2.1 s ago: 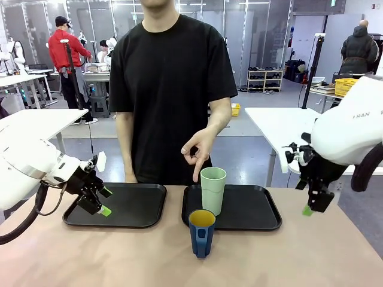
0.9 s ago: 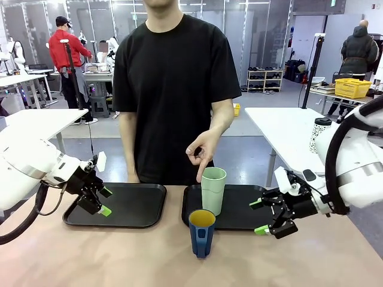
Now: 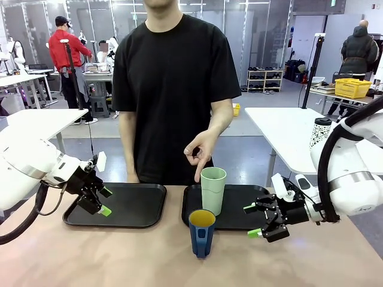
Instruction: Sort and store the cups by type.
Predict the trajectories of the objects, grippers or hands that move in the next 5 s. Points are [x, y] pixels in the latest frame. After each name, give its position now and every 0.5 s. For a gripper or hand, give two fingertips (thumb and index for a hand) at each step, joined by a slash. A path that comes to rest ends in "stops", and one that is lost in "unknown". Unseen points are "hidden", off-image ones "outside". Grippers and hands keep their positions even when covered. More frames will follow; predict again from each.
blue mug with yellow interior: [202, 233] [202, 233] [202, 233] [202, 233] [202, 233] [201, 233] [201, 233] [200, 231] [199, 229] [198, 227] [197, 223]
hand on the right: [185, 153]/[196, 181] [184, 153]/[195, 181] [182, 153]/[193, 181] [181, 152]/[192, 180] [181, 152]/[192, 180] [182, 152]/[193, 180] [183, 152]/[193, 181] [181, 150]/[190, 170] [178, 147]/[185, 158] [177, 145]/[182, 150] outside
robot's right gripper: [246, 212]/[249, 234] [237, 218]/[242, 241] [225, 220]/[230, 243] [216, 220]/[221, 243] [207, 220]/[212, 243] [202, 221]/[207, 243] [197, 224]/[203, 246] [192, 226]/[198, 248] [188, 228]/[192, 242] [186, 224]/[190, 239] [185, 219]/[190, 238]

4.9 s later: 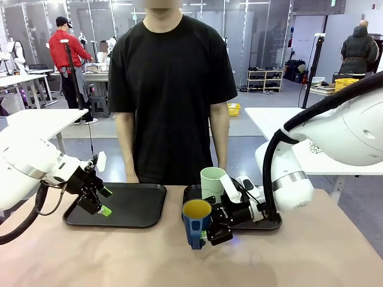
blue mug with yellow interior: [197, 223] [197, 224] [191, 225] [157, 213] [136, 196] [133, 197] [130, 198] [135, 197] [136, 198] [135, 201] [134, 201]
robot's right gripper: [185, 218]/[190, 237] [186, 220]/[191, 239] [177, 221]/[182, 239] [149, 208]/[148, 225] [131, 189]/[124, 204] [129, 187]/[120, 200] [130, 190]/[120, 203] [137, 189]/[126, 201] [139, 190]/[128, 202] [138, 194]/[127, 206] [141, 194]/[126, 208]

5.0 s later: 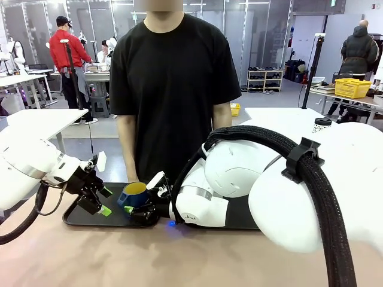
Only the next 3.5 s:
robot's right gripper: [141, 194]/[126, 208] [141, 194]/[126, 209] [141, 194]/[127, 208] [142, 194]/[127, 207] [145, 192]/[130, 205] [150, 194]/[134, 207] [156, 198]/[140, 211] [158, 206]/[142, 221]

